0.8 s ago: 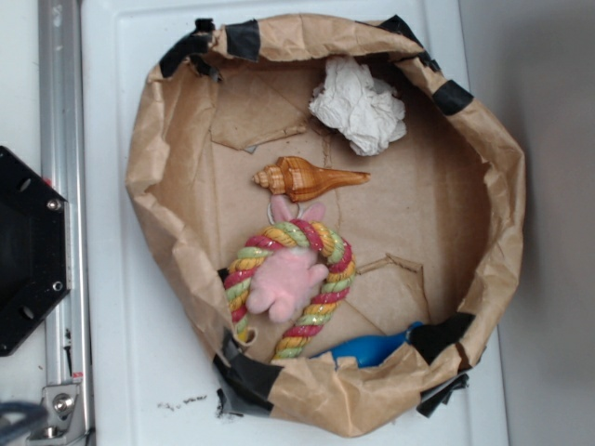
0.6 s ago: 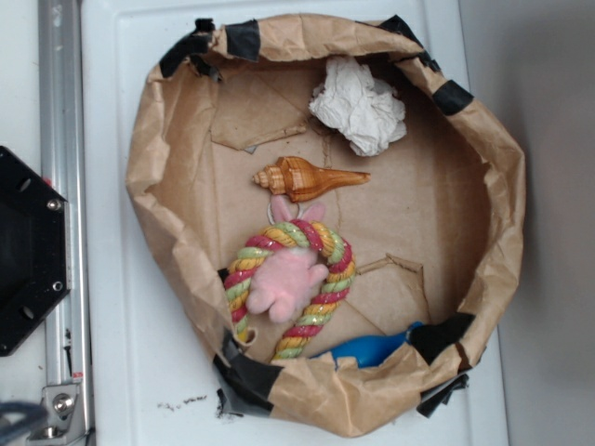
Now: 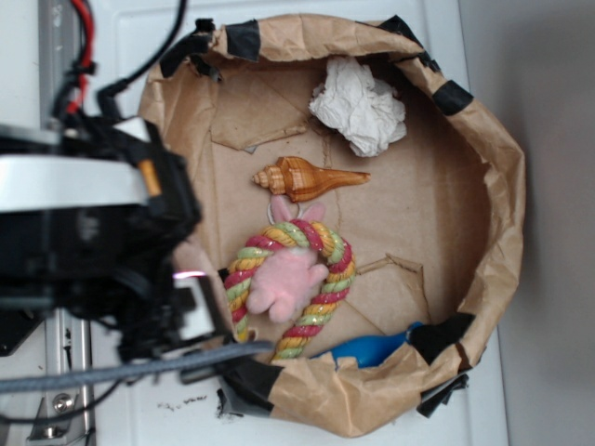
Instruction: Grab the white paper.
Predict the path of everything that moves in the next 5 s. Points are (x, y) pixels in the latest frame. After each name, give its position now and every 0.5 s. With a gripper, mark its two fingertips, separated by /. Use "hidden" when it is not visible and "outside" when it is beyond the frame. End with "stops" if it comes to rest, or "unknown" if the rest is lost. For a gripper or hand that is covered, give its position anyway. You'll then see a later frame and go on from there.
crumpled white paper: (359, 105) (359, 105) (359, 105) (359, 105) (360, 103) (364, 98) (368, 94) (371, 88) (357, 105) hidden hidden
black robot gripper: (153, 147)/(197, 277) (257, 126)/(321, 228) (271, 112)/(337, 207) (284, 99)/(353, 186) (297, 90)/(366, 169) (309, 86)/(374, 160) (322, 82)/(382, 151) (327, 71)/(385, 143) (319, 65)/(367, 149) (330, 72)/(362, 149) (340, 87)/(360, 143)

